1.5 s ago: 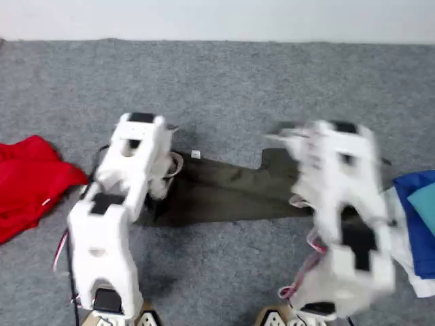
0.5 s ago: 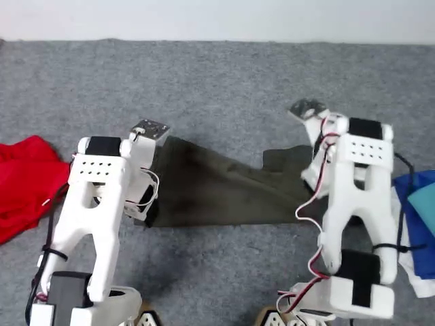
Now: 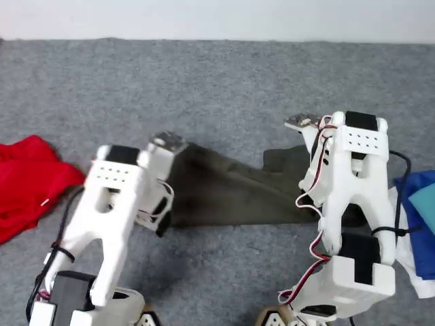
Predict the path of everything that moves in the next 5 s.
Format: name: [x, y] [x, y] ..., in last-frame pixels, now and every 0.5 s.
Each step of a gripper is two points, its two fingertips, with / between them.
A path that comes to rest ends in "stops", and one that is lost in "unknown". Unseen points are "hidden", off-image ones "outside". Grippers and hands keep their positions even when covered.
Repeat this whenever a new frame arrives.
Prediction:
olive green shirt: [250, 187] [250, 187] [250, 187] [247, 187] [243, 191] [237, 195] [231, 200] [228, 200] stops
left gripper: [144, 230]/[160, 236] [145, 219]/[161, 223] [147, 209]/[162, 210] [139, 203]/[153, 203] [129, 208]/[139, 209] [113, 213]/[128, 216] [97, 217]/[118, 223] [90, 222]/[108, 227] [82, 227]/[99, 231] [79, 231]/[94, 235] [91, 234]/[104, 239]
right gripper: [322, 213]/[336, 214] [322, 213]/[335, 214] [321, 213]/[335, 214] [321, 213]/[334, 214] [320, 213]/[333, 214] [317, 207]/[330, 209] [314, 200]/[326, 202] [309, 192]/[322, 193] [304, 183]/[318, 185] [303, 178]/[316, 179] [313, 183]/[325, 185]

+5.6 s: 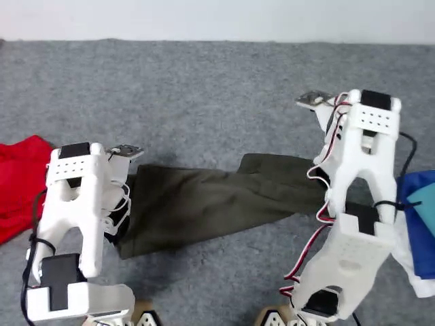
olive green shirt: [231, 199] [231, 199] [231, 199] [230, 199] [227, 201] [227, 200] [233, 194] [240, 189] stops
left gripper: [105, 237]/[117, 244] [116, 218]/[129, 221] [129, 196]/[141, 198] [137, 182]/[148, 184] [127, 200]/[136, 202] [118, 204]/[128, 206] [111, 187]/[124, 190] [103, 170]/[120, 173] [114, 178]/[130, 180] [129, 192]/[145, 194] [144, 206]/[159, 208]
right gripper: [326, 190]/[336, 192] [323, 194]/[334, 196] [320, 195]/[331, 197] [314, 195]/[325, 197] [298, 188]/[309, 189] [294, 181]/[304, 182] [308, 174]/[318, 177] [321, 168]/[331, 171] [320, 181]/[332, 184] [315, 200]/[329, 202] [310, 218]/[327, 219]

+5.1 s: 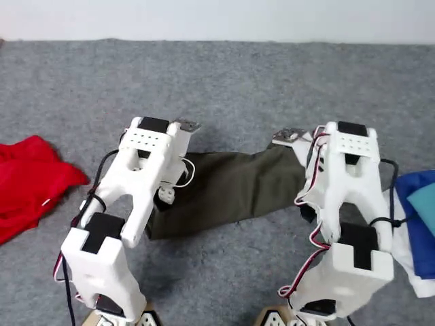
olive green shirt: [241, 187] [241, 189] [241, 190] [239, 190] [237, 190] [236, 190] [234, 191] [232, 193] [233, 193] [235, 195] [238, 197]
left gripper: [147, 209]/[162, 211] [145, 221]/[161, 224] [144, 225]/[156, 228] [137, 222]/[146, 224] [132, 221]/[139, 221] [130, 220]/[138, 221] [126, 220]/[134, 221] [121, 221]/[129, 221] stops
right gripper: [309, 222]/[326, 223] [310, 224]/[327, 225] [310, 224]/[328, 225] [305, 228]/[324, 229] [303, 236]/[322, 236] [309, 242]/[328, 242] [316, 238]/[331, 238] [319, 229]/[329, 232] [327, 225]/[334, 227] [343, 218]/[350, 220] [356, 214]/[363, 217]

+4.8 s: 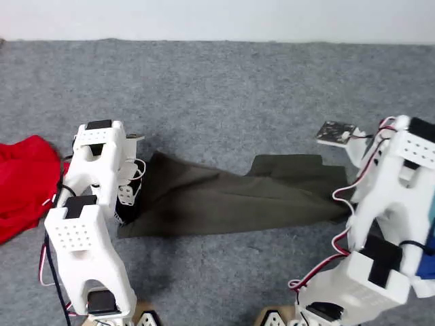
olive green shirt: [237, 196] [239, 198] [239, 200] [239, 200] [237, 200] [237, 200] [237, 200] [237, 200] [236, 200] [233, 204] [231, 207]
left gripper: [120, 223]/[127, 223] [120, 223]/[127, 223] [120, 223]/[127, 223] [120, 223]/[127, 223] [113, 206]/[135, 207] [104, 205]/[127, 207] [90, 207]/[112, 211] [92, 214]/[114, 217] [94, 221]/[116, 223] [94, 223]/[116, 225] [98, 220]/[122, 221]
right gripper: [353, 214]/[360, 217] [353, 218]/[360, 221] [341, 227]/[349, 230] [350, 211]/[364, 216] [323, 200]/[341, 203] [307, 192]/[327, 196] [303, 180]/[322, 183] [301, 172]/[318, 175] [301, 170]/[312, 171] [297, 209]/[305, 210] [295, 236]/[303, 237]

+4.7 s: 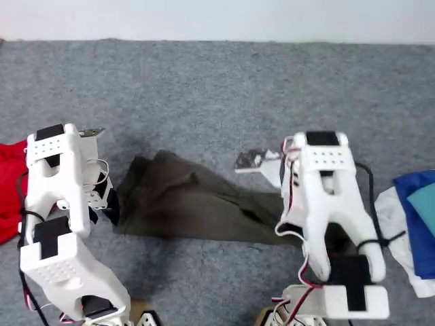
olive green shirt: [231, 207] [231, 207] [230, 207] [230, 207] [233, 206] [251, 208] [275, 214] [284, 213] stops
left gripper: [94, 223]/[116, 225] [101, 217]/[126, 219] [107, 211]/[136, 212] [117, 205]/[143, 206] [133, 192]/[142, 193] [179, 187]/[187, 190] [266, 212]/[273, 216] [320, 228]/[325, 233] [313, 218]/[325, 232] [235, 158]/[250, 165] [178, 176]/[193, 181]
right gripper: [294, 235]/[302, 236] [296, 236]/[304, 238] [298, 238]/[307, 239] [301, 240]/[310, 241] [314, 243]/[327, 245] [353, 245]/[367, 250] [385, 244]/[398, 251] outside outside [358, 245]/[374, 251] [322, 231]/[339, 234]

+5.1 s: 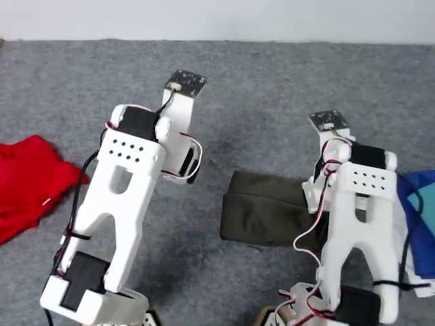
olive green shirt: [285, 213] [284, 215] [284, 216] [283, 216] [283, 216] [282, 217] [281, 218] [288, 210] [301, 196] [332, 195] [376, 202]
left gripper: [175, 179]/[191, 183] [173, 184]/[190, 190] [173, 184]/[190, 190] [165, 194]/[186, 203] [163, 197]/[185, 206] [163, 197]/[185, 206] [163, 197]/[185, 206] [161, 204]/[183, 214] [158, 216]/[179, 227] [157, 223]/[177, 234] [156, 227]/[176, 238]
right gripper: [319, 230]/[337, 233] [315, 234]/[332, 236] [323, 233]/[339, 236] [330, 222]/[348, 228] [331, 205]/[350, 210] [326, 220]/[355, 226] [322, 225]/[339, 230] [327, 210]/[337, 214] [338, 186]/[347, 189] outside outside

